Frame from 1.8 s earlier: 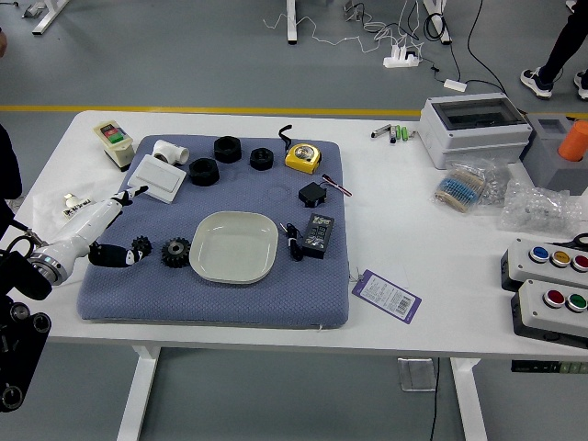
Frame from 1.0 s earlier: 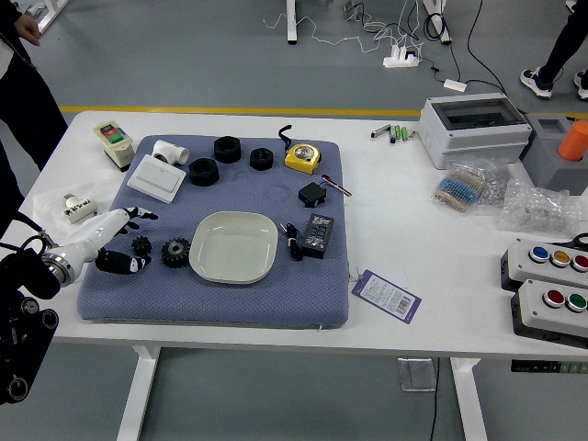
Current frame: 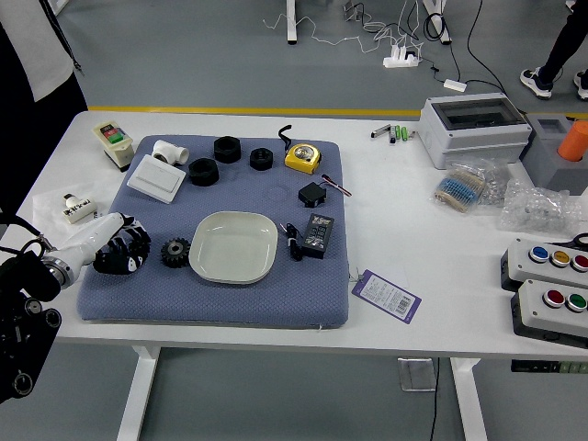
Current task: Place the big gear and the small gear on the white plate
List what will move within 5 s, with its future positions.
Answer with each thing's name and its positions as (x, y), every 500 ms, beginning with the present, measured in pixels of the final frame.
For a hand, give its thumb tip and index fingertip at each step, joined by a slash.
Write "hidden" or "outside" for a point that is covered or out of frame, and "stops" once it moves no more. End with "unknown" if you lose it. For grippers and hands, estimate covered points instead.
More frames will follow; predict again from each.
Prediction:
small black gear: (139, 247) (161, 229) (196, 212) (204, 235) (210, 249) stops
big black gear: (176, 253) (176, 253) (176, 253) (176, 253) (176, 253) (176, 253) (176, 253) (176, 253) (176, 253) (175, 254) (165, 236)
white and black robot hand: (142, 259)/(148, 243) (162, 243)/(170, 225) (195, 229)/(206, 209) (213, 252)/(225, 226) (215, 257)/(228, 221) (183, 244)/(196, 205) (164, 257)/(184, 218) (169, 270)/(188, 229) (171, 273)/(186, 240) (169, 271)/(184, 243) (159, 254)/(171, 225)

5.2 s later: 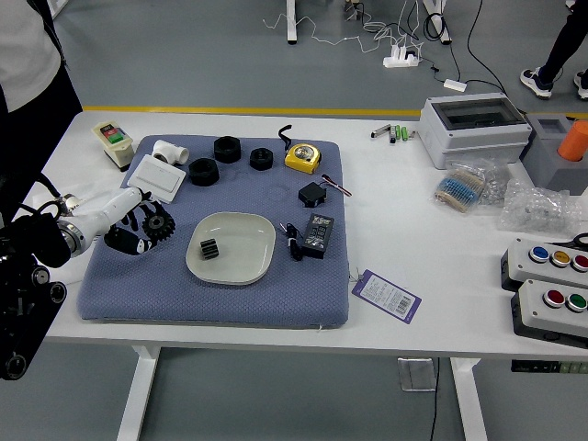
small black gear: (210, 249) (210, 249) hidden (221, 248) stops
big black gear: (159, 225) (187, 209) (243, 232) (247, 247) stops
white and black robot hand: (153, 243)/(164, 213) (179, 228)/(191, 194) (236, 248)/(251, 217) (240, 257)/(257, 224) (237, 249)/(244, 198) (193, 216)/(182, 163) (125, 205)/(102, 169) (80, 185)/(61, 166) (79, 194)/(73, 182) (80, 199)/(94, 198) (77, 197)/(99, 199)

